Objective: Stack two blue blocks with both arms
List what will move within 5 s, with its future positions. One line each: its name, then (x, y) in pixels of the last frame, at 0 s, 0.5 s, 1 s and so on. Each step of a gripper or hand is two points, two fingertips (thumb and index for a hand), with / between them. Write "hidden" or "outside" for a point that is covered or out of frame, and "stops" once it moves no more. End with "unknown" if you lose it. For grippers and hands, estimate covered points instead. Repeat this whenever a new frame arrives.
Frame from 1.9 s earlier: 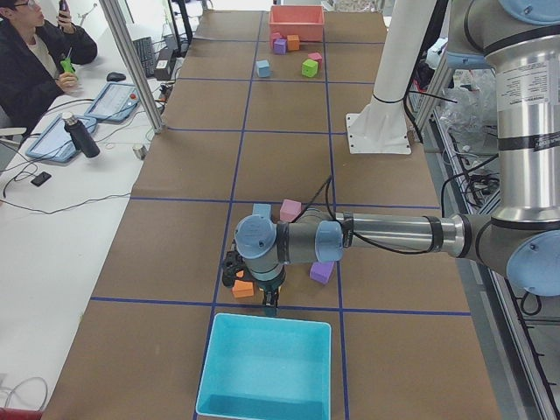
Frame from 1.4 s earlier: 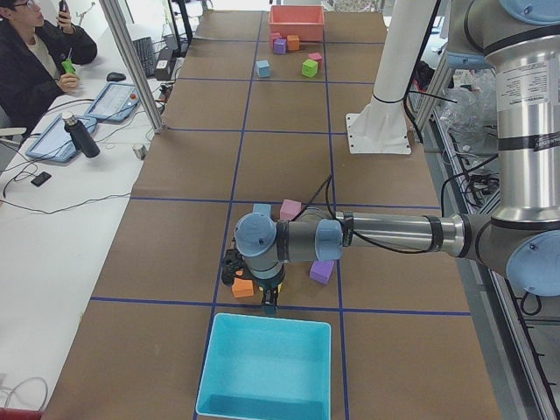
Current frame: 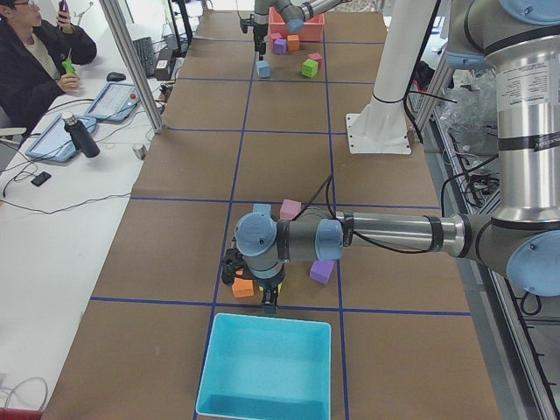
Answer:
light blue block: (263, 68) (263, 68) (263, 68) (260, 71) (255, 77) (260, 90) (269, 108) (279, 125) stops
hand on the left: (74, 75)/(79, 80) (74, 75)/(79, 80) (74, 75)/(79, 80) (74, 75)/(79, 80) (74, 75)/(79, 80) (74, 75)/(79, 80) (74, 75)/(79, 80) (74, 75)/(79, 80) (69, 69)/(75, 74) (66, 65)/(72, 70) (66, 65)/(74, 71)
robot's left gripper: (273, 306)/(276, 275) (273, 306)/(276, 274) (273, 306)/(276, 274) (271, 305)/(275, 274) (270, 305)/(275, 274) (271, 306)/(275, 275) (271, 307)/(275, 276) (271, 307)/(275, 276) (272, 308)/(276, 276) (270, 306)/(274, 274) (239, 288)/(249, 259)
robot's right gripper: (261, 61)/(257, 53) (265, 68)/(260, 59) (266, 73)/(261, 64) (266, 75)/(263, 69) (257, 84)/(256, 78) (260, 111)/(261, 104) (274, 127)/(276, 119) (280, 133)/(281, 124) (280, 134)/(281, 121) (257, 110)/(259, 98) (227, 60)/(229, 51)

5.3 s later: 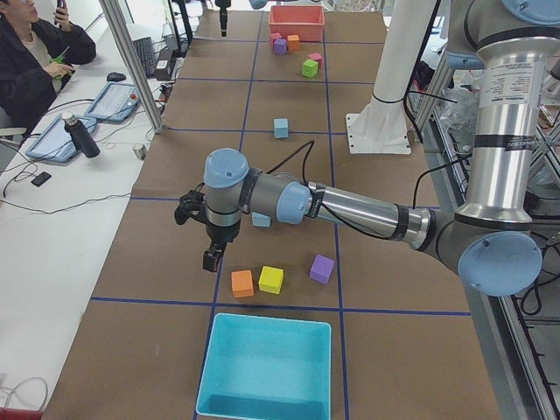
light blue block: (262, 214) (262, 214) (262, 214) (262, 214) (262, 214) (262, 214) (262, 214) (262, 208) (263, 183) (263, 158) (272, 130)
robot's left gripper: (213, 268)/(228, 242) (189, 230)/(208, 207) (212, 216)/(226, 194) (235, 216)/(242, 195) (256, 213)/(260, 194) (260, 217)/(263, 198) (262, 224)/(266, 205) (262, 225)/(266, 209) (264, 203)/(266, 192) (270, 147)/(270, 138) (281, 123)/(280, 115)
robot's right gripper: (226, 37)/(225, 28) (250, 17)/(247, 8) (275, 6)/outside (280, 5)/outside (283, 6)/outside stops

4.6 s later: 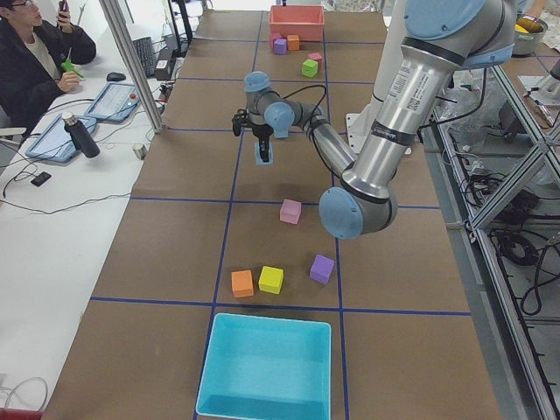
light blue block: (263, 153) (274, 125) (279, 114) (280, 113) (280, 114) (279, 116) stops
robot's left gripper: (274, 139)/(273, 130) (282, 121)/(280, 114) (282, 119)/(281, 112) (284, 121)/(283, 114) (286, 121)/(286, 114) (284, 121)/(284, 113) (281, 125)/(282, 118) (282, 124)/(283, 116) (284, 124)/(285, 116) (284, 124)/(285, 112) (286, 109)/(286, 94)

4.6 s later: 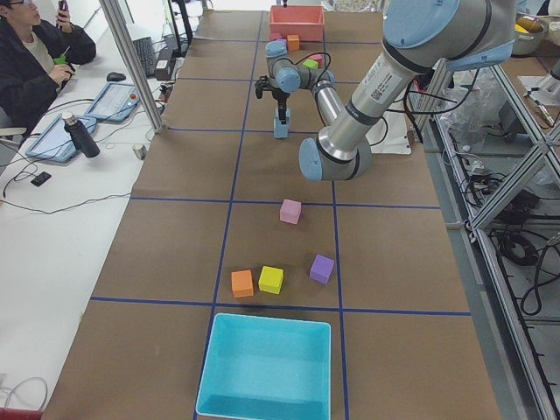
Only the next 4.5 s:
robot's left gripper: (284, 123)/(285, 109) (285, 105)/(286, 91) (261, 120)/(265, 104) (229, 175)/(241, 156) (235, 251)/(247, 225) (249, 300)/(257, 269) (254, 307)/(261, 276) stops

